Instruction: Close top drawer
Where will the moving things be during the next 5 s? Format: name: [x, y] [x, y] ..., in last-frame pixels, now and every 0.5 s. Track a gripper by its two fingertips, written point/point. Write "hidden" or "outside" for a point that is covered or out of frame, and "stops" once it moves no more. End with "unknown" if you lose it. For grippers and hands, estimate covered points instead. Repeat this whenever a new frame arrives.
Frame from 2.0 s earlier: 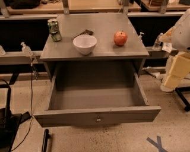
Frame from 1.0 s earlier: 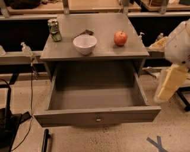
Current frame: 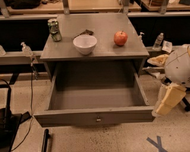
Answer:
gray wooden drawer with knob: [96, 94] [96, 94] [96, 94] [96, 94] [96, 94] [96, 94] [96, 91] [96, 88] [96, 85] [96, 82] [96, 82]
robot gripper with yellow fingers: [148, 61]/[154, 115] [135, 73]/[140, 123] [123, 86]/[126, 132] [123, 86]/[126, 131] [124, 87]/[127, 130] [125, 85]/[125, 124] [125, 80]/[122, 116] [126, 71]/[121, 107] [125, 63]/[119, 99] [125, 60]/[118, 96] [126, 64]/[118, 100]

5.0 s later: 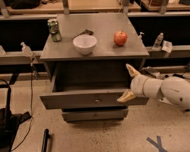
gray wooden drawer with knob: [96, 82] [96, 82] [96, 82] [96, 82] [96, 82] [96, 81] [96, 79] [95, 76] [95, 74] [95, 72] [95, 71]
robot gripper with yellow fingers: [126, 64]/[118, 100] [123, 79]/[118, 102] [120, 93]/[118, 104] [119, 102]/[119, 104] [119, 99]/[120, 101] [120, 96]/[120, 98] [120, 92]/[121, 94] [117, 89]/[117, 91] [116, 87]/[116, 89] [114, 85]/[115, 87] [113, 83]/[113, 84]

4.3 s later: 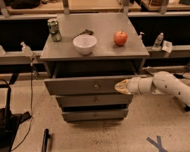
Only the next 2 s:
gray wooden drawer with knob: [95, 73] [95, 71] [95, 69] stops
robot gripper with yellow fingers: [115, 86]/[115, 88] [114, 83]/[114, 85] [112, 81]/[113, 83] stops

